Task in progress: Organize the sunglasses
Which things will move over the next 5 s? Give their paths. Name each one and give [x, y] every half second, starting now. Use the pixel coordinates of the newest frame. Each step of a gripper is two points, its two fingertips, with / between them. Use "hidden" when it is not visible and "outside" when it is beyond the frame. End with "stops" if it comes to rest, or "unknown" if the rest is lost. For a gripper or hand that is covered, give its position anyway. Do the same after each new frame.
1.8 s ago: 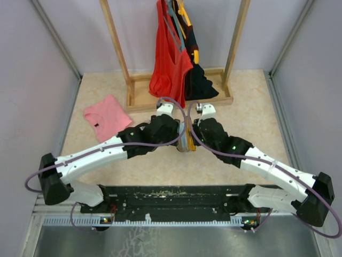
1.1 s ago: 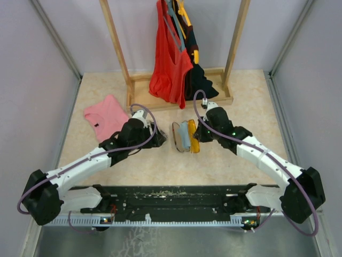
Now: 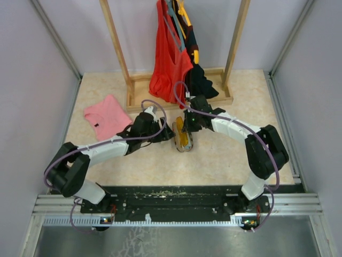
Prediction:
orange sunglasses: [182, 132] [182, 134] [186, 135] [188, 135] [189, 136] stops
brown plaid glasses case: [182, 137] [183, 137] [185, 137] [187, 137] stops
robot's left gripper: [164, 136]/[175, 134] [166, 136]/[176, 134] [168, 134]/[178, 133] [171, 134]/[181, 132] [174, 134]/[184, 133] [176, 134]/[186, 133] [177, 134]/[187, 133] stops
robot's right gripper: [183, 131]/[183, 131] [184, 133]/[184, 133] [187, 134]/[187, 134] [188, 135]/[188, 135] [190, 135]/[192, 135] [193, 132]/[195, 133] [195, 133]/[198, 134] [195, 135]/[198, 136] [194, 138]/[197, 138] [194, 137]/[197, 138] [194, 133]/[198, 133]

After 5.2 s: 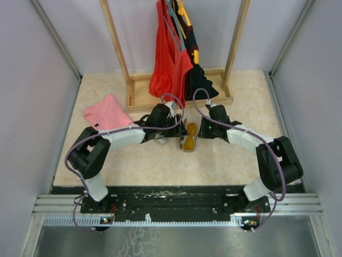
robot's left gripper: [179, 134]/[188, 134] [181, 134]/[188, 134] [184, 134]/[188, 134] [186, 133]/[189, 133] [188, 134]/[191, 134] [190, 137]/[192, 137] [184, 132]/[187, 132] [155, 122]/[164, 122] [146, 129]/[163, 124] [145, 135]/[159, 128] [148, 137]/[158, 133]
robot's right gripper: [198, 135]/[201, 135] [202, 138]/[202, 138] [199, 139]/[199, 139] [198, 139]/[198, 139] [198, 139]/[198, 139] [197, 139]/[198, 139] [201, 133]/[202, 133] [205, 125]/[212, 125] [207, 136]/[217, 137] [208, 138]/[218, 139] [208, 139]/[218, 139]

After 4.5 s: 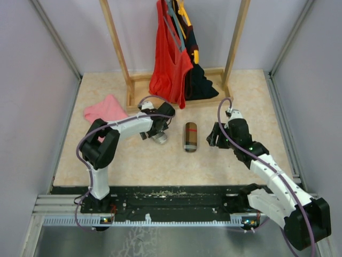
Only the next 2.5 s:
grey patterned glasses case: [156, 133] [158, 137] [161, 141] stops
robot's left gripper: [145, 135]/[159, 128] [148, 137]/[159, 133] [156, 145]/[167, 145] [152, 143]/[169, 143] [138, 123]/[157, 123] [121, 132]/[140, 133]
robot's right gripper: [208, 138]/[218, 139] [208, 139]/[218, 139] [206, 142]/[217, 142] [208, 141]/[218, 141] [212, 128]/[229, 124] [226, 132]/[246, 129]

